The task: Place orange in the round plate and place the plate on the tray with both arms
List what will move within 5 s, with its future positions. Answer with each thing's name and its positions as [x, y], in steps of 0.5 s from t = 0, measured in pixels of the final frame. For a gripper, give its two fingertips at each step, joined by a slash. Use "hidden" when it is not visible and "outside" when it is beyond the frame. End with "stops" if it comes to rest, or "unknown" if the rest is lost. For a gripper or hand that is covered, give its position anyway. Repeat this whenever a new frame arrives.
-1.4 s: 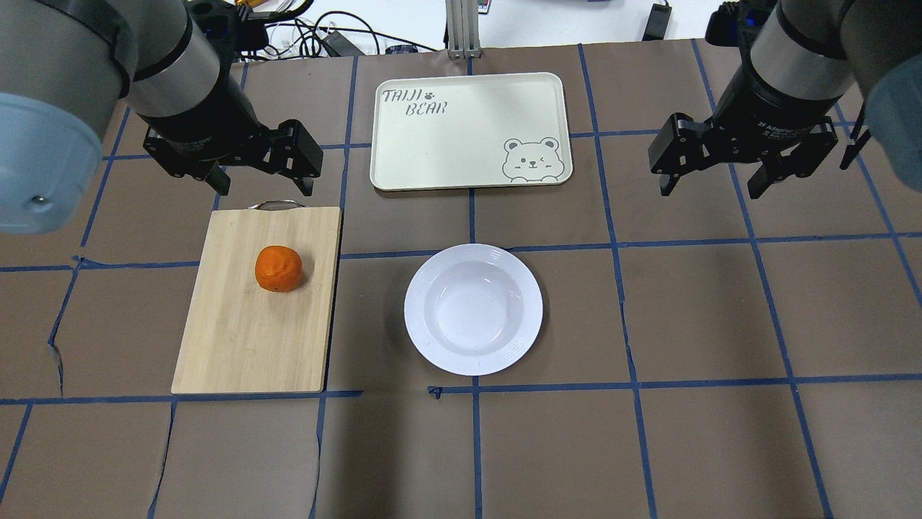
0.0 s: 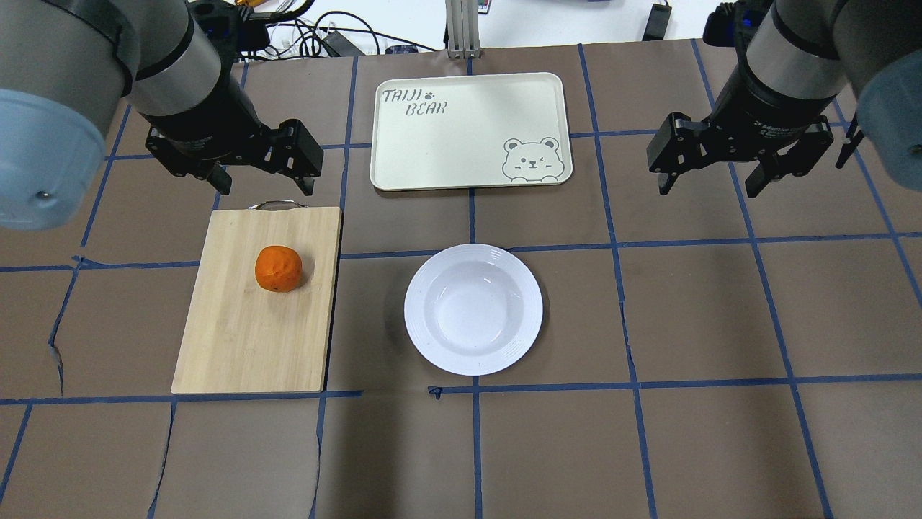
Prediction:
orange: [278, 268] [278, 268] [278, 268] [278, 268] [278, 268] [278, 268] [276, 271] [276, 270] [289, 258] [354, 254] [441, 276]
robot's left gripper: [231, 188]/[307, 188] [228, 191]/[303, 191] [237, 221]/[306, 212] [243, 242]/[300, 227] [259, 254]/[310, 243] [255, 264]/[308, 261] [248, 275]/[301, 278] [253, 275]/[298, 277] [268, 263]/[311, 264] [330, 253]/[376, 251] [426, 284]/[473, 279]

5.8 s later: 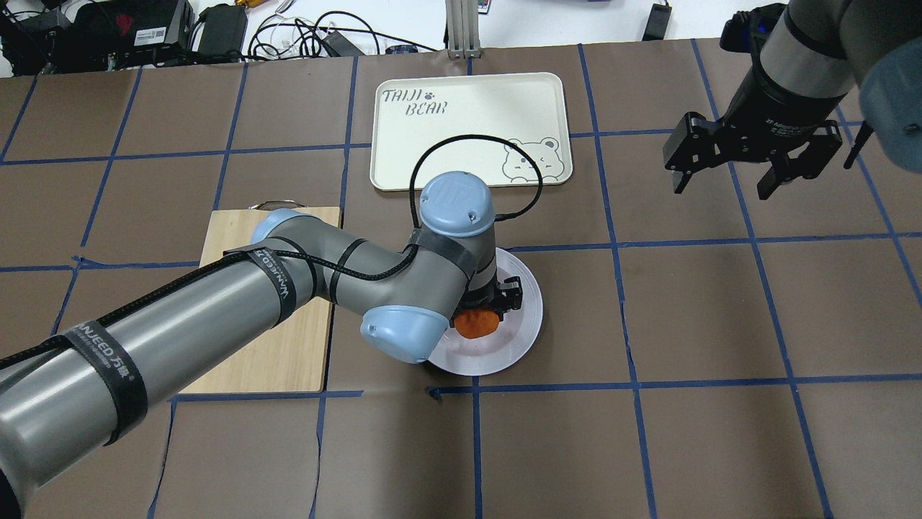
orange: [477, 316] [491, 308] [497, 307] [497, 307] [497, 307] [497, 307] [497, 307] [497, 307] [493, 303] [460, 266] [440, 265]
white round plate: [473, 308] [473, 308] [473, 308] [473, 308] [473, 308] [473, 308] [473, 308] [473, 308] [472, 307] [466, 292] [464, 276]
robot's left gripper: [454, 320]/[498, 314] [449, 293]/[505, 284] [397, 245]/[463, 231] [253, 203]/[328, 193] [225, 182]/[300, 172] stops
robot's right gripper: [678, 187]/[755, 194] [665, 185]/[737, 193] [614, 200]/[672, 210] [560, 203]/[607, 216] [511, 228]/[552, 235] [491, 255]/[531, 257] [483, 262]/[522, 263] [482, 269]/[516, 269] [483, 274]/[509, 273] [488, 271]/[497, 271] [491, 250]/[494, 249]

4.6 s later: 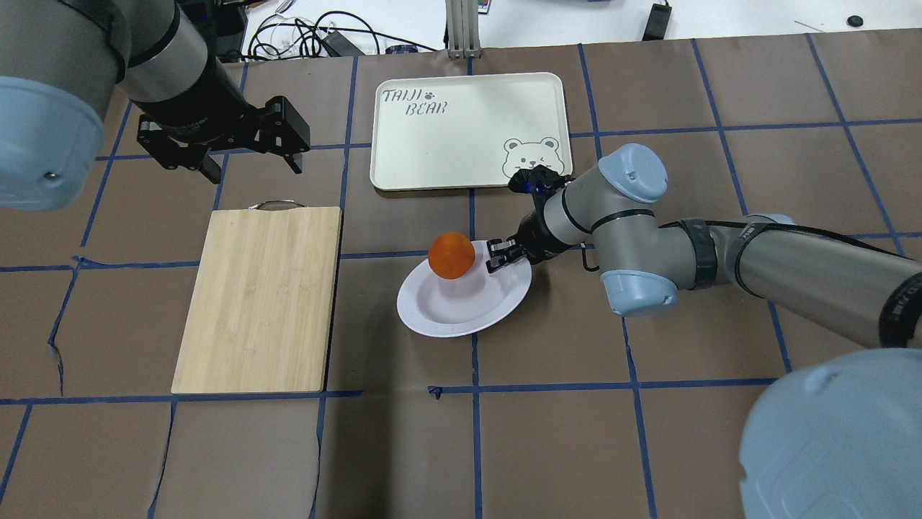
orange: [451, 255] [439, 261] [447, 220] [460, 153] [463, 112] [460, 113] [457, 119] [452, 125] [451, 125] [448, 133] [447, 136]
white round plate: [464, 288] [464, 270] [467, 240] [483, 172] [488, 123] [486, 118] [482, 124] [476, 131] [474, 131] [472, 137] [471, 138]
robot's right gripper: [490, 266]/[495, 266] [491, 242]/[494, 242] [497, 213]/[500, 213] [514, 146]/[517, 146] [516, 96]/[518, 96] [511, 97]/[513, 97] [501, 111]/[504, 111] [498, 115]/[500, 115] [497, 112]/[499, 112] [494, 111]/[507, 112] [503, 98]/[531, 99]

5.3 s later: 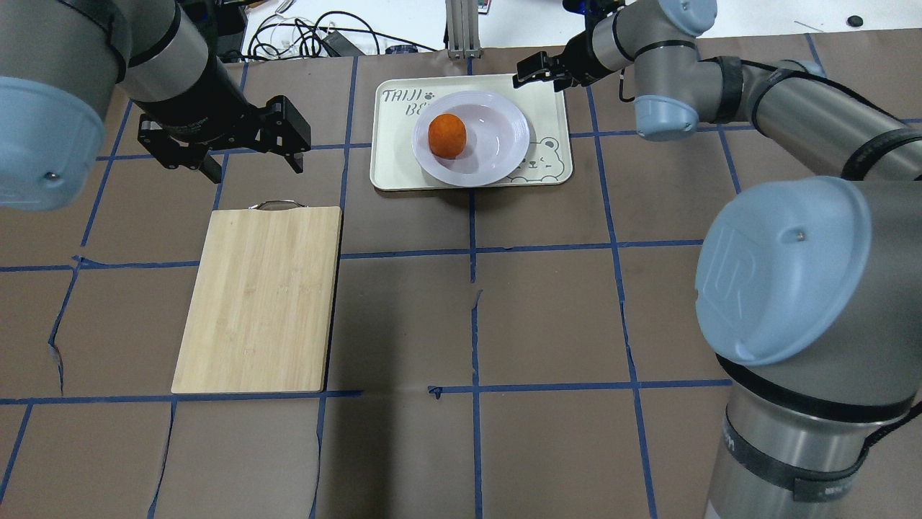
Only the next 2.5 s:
robot's right gripper: [518, 83]/[555, 87] [564, 112]/[614, 118] [608, 148]/[671, 153] [635, 171]/[706, 175] [645, 174]/[717, 178] [645, 176]/[718, 179]

